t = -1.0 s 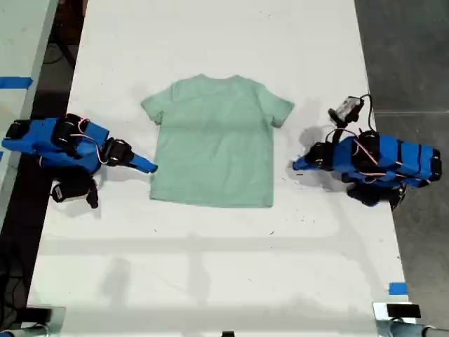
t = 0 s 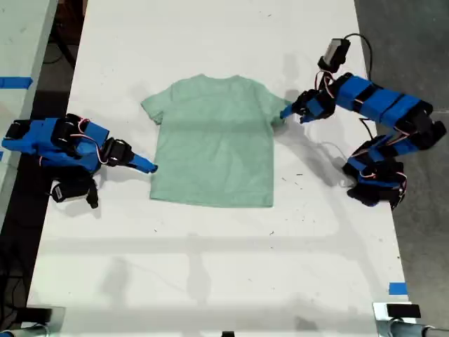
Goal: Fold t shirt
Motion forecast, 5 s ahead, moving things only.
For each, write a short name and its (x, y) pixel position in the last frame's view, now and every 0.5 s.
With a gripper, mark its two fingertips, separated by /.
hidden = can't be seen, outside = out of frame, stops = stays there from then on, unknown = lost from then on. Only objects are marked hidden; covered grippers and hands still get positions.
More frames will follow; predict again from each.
robot's right gripper: (299, 115)/(312, 120) (295, 100)/(307, 105) (287, 91)/(287, 91) (233, 111)/(234, 111) (246, 109)/(253, 108) (291, 153)/(291, 153) stops

